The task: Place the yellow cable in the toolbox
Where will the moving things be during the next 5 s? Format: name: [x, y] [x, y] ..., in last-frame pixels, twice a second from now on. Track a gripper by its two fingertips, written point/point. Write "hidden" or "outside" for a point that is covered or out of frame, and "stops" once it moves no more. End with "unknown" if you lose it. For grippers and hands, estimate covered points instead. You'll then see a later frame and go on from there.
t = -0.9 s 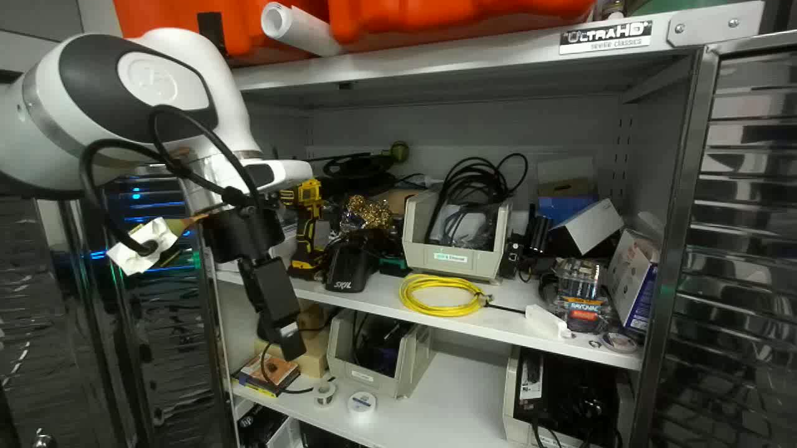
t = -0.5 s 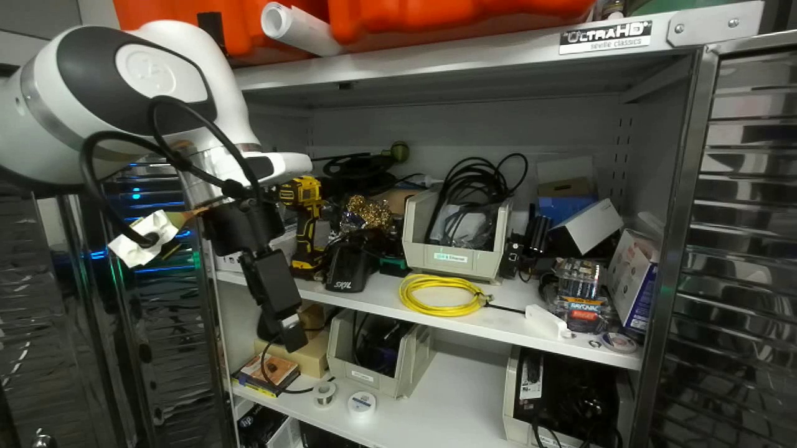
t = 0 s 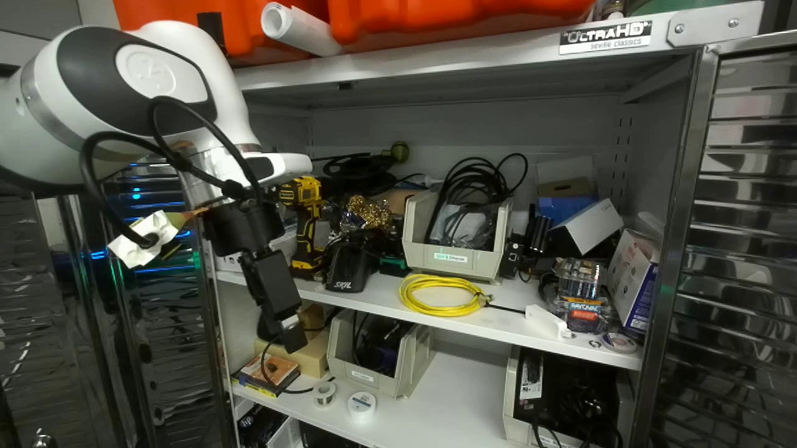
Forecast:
coiled yellow cable: [443, 295] [443, 295] [443, 295] [443, 295] [443, 295] [437, 298] [420, 307] [410, 290] [408, 229] [460, 180] [474, 177]
gripper: [301, 346]/[282, 330] [348, 345]/[325, 323] [418, 346]/[403, 312] [464, 329]/[453, 296] [467, 325]/[457, 293] [453, 327]/[445, 307] [429, 331]/[427, 326] [418, 310]/[416, 306] [418, 248]/[417, 243] [463, 199]/[461, 194] [479, 197]/[477, 192]

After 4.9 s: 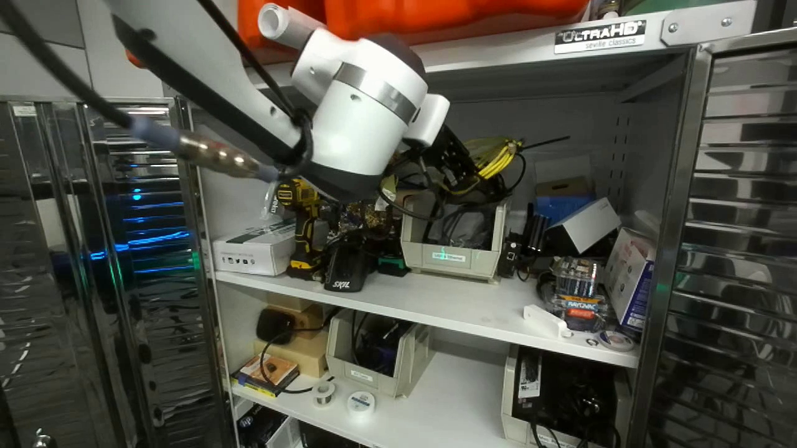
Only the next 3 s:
coiled yellow cable: [479, 167] [460, 203] [462, 212] [461, 215] [460, 219] stops
gripper: [485, 184]/[483, 179] [460, 225]/[459, 220] [463, 226]/[461, 220] [463, 218]/[454, 197] [438, 255]/[428, 231] [374, 310]/[365, 286] [302, 342]/[282, 320]

